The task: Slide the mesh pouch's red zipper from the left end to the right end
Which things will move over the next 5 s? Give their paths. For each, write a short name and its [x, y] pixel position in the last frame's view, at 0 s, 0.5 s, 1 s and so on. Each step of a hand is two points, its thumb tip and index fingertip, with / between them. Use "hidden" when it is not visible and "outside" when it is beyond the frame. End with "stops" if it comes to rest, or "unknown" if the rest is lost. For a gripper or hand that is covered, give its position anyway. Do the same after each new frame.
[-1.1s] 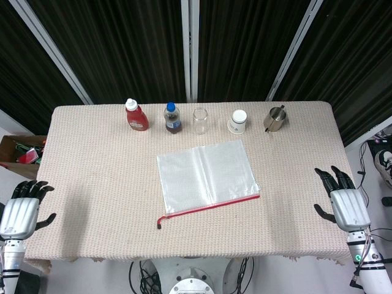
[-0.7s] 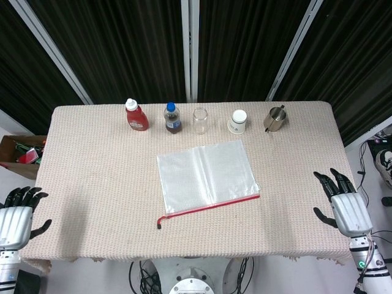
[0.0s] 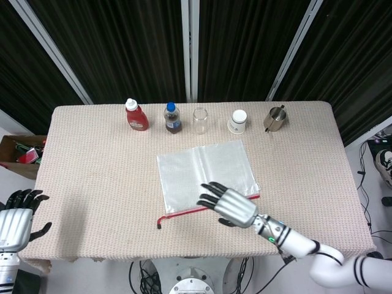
mesh pouch with red zipper: [206, 177] [206, 177] [206, 177] [206, 177] [206, 177] [205, 176] [202, 175] [200, 175] [200, 175] [198, 175] [196, 174]
left robot hand: [50, 224]/[49, 197] [49, 224]/[47, 198] [47, 225]/[46, 199] [49, 223]/[47, 198] [61, 220]/[60, 195] [107, 208]/[111, 184] [148, 201]/[156, 176] [153, 203]/[162, 179] [156, 201]/[163, 187] [157, 200]/[160, 191] [159, 198]/[159, 192]
right robot hand: [219, 220]/[197, 203] [175, 225]/[158, 215] [159, 227]/[147, 217] [157, 227]/[146, 219] [155, 226]/[145, 218] [155, 215]/[148, 208] [154, 206]/[147, 199] [152, 205]/[144, 198] [151, 204]/[143, 197] [152, 204]/[144, 197] [160, 201]/[155, 194]

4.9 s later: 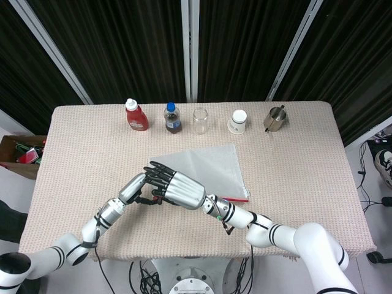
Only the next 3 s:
mesh pouch with red zipper: [197, 174] [193, 173] [189, 172] [182, 169] [176, 166] stops
left robot hand: [159, 198]/[159, 192] [161, 196]/[157, 192] [157, 192]/[152, 190] [145, 185]/[139, 183] [135, 183]/[129, 182] [132, 187]/[131, 179] [111, 189]/[113, 167]
right robot hand: [159, 202]/[153, 194] [168, 198]/[162, 191] [178, 196]/[173, 190] [196, 196]/[192, 192] [222, 193]/[220, 188] [233, 194]/[231, 189] [254, 192]/[249, 171]

